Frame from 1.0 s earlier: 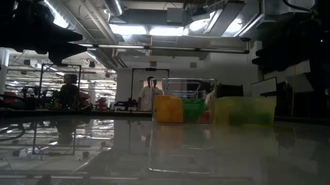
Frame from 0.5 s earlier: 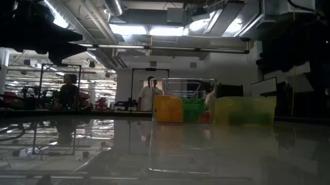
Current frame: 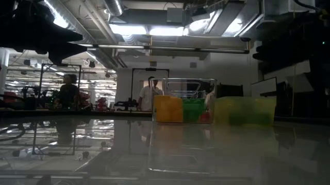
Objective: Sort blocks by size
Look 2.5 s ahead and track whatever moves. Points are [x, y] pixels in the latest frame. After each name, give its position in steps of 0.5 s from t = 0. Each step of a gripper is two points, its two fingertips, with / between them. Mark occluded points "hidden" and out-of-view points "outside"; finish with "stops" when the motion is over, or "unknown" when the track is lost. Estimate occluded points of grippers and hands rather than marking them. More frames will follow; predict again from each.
robot's right gripper: [258, 47]/[255, 53] [255, 51]/[252, 57] stops

